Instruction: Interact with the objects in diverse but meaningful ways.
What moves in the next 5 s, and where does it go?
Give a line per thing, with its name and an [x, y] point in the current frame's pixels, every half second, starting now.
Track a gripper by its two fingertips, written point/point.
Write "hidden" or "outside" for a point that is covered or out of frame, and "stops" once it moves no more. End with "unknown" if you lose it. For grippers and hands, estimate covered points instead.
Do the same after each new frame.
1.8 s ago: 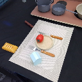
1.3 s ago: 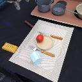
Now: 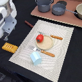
yellow toy bread: [10, 48] [10, 48] [10, 48] [10, 48] [10, 48] [10, 48] [10, 47] [10, 47] [13, 43] [21, 36] [31, 31]
gripper: [6, 37]/[12, 27] [3, 42]/[10, 33] [2, 46]/[9, 37] [4, 48]/[10, 38] [6, 49]/[12, 40] [7, 51]/[13, 41] [8, 50]/[12, 44] [8, 50]/[11, 44] [10, 45]/[14, 39] [19, 38]/[22, 32] [29, 33]/[31, 26]

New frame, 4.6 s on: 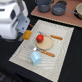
yellow toy bread: [23, 34] [33, 31] [40, 33] [44, 35] [45, 36] [47, 38] [49, 40] [49, 40] [49, 41] [48, 41] [49, 42]
gripper: [21, 36]/[24, 30] [31, 32]/[33, 26] [40, 33]/[41, 27] [47, 37]/[46, 30] [48, 37]/[44, 32] [53, 38]/[48, 34] [53, 41]/[48, 37] [53, 41]/[48, 36] [52, 41]/[48, 37] [52, 42]/[47, 37] [53, 44]/[46, 36]

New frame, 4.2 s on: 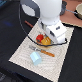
yellow toy bread: [48, 41] [49, 41] [49, 42] stops
gripper: [52, 42]/[48, 37] [53, 43]/[46, 36] [56, 43]/[48, 35] [61, 37]/[53, 28] [61, 34]/[52, 25] [58, 32]/[50, 23] [52, 30]/[46, 21] [47, 29]/[42, 20] [46, 28]/[43, 18] [44, 27]/[43, 18] [43, 27]/[44, 18]

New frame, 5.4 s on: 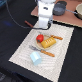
gripper: [42, 27]/[43, 18] [40, 26]/[41, 18] [38, 27]/[39, 19] [36, 27]/[38, 19] [34, 27]/[38, 20] [32, 27]/[38, 21] [30, 27]/[37, 22] [28, 27]/[36, 22] [26, 26]/[34, 22] [26, 25]/[34, 22] [25, 25]/[34, 22]

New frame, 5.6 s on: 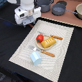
brown toy sausage: [29, 24] [30, 24] [29, 22] [28, 18] [31, 13] [37, 12] [42, 15] [48, 18] [52, 23] [52, 27] [52, 29]
gripper: [25, 25]/[33, 22] [28, 25]/[32, 23] [29, 24]/[30, 23] [27, 17]/[29, 17] [31, 13]/[33, 12] [36, 13]/[39, 12] [42, 15]/[44, 14] [47, 19]/[49, 18] [51, 23]/[53, 22] [52, 27]/[54, 27] [50, 29]/[54, 28]

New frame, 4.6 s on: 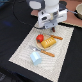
gripper: [52, 28]/[54, 28] [51, 28]/[55, 27] [47, 22]/[58, 21] [45, 23]/[56, 22] [40, 28]/[52, 28] [37, 30]/[49, 31] [36, 32]/[48, 33] [34, 34]/[46, 35] [34, 35]/[45, 36] [34, 35]/[45, 37] [34, 36]/[45, 37]

